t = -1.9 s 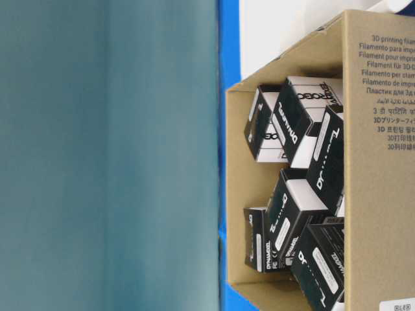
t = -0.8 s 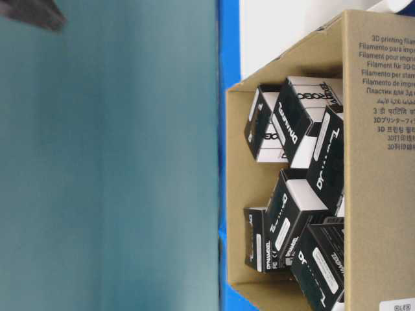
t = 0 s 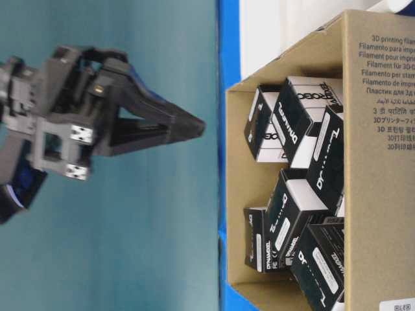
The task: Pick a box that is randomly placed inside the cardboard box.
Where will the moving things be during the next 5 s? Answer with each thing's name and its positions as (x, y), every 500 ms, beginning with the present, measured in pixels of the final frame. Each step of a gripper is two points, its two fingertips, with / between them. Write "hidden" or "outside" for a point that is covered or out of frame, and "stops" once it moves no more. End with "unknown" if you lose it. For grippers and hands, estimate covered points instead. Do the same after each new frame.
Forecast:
black and white Dynamixel box: (270, 124) (270, 124) (270, 124) (270, 124) (274, 126) (275, 134) (269, 138) (133, 125) (128, 40) (184, 31) (234, 29)
black robot gripper: (204, 130)/(204, 124) (205, 141)/(204, 126) (236, 143)/(225, 115) (265, 144)/(245, 106) (282, 144)/(260, 106) (280, 150)/(259, 117) (275, 153)/(256, 120) (117, 136)/(112, 102) (117, 48)/(110, 27) (179, 22)/(167, 25) (233, 16)/(217, 29)

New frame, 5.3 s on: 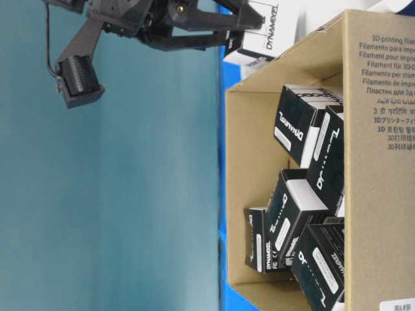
black and white Dynamixel box: (262, 30) (272, 23) stops
black robot gripper: (263, 21)/(243, 35) (273, 13)/(250, 29) (254, 23)/(230, 39) (198, 41)/(175, 54) (73, 70)/(66, 73) outside outside outside outside outside outside

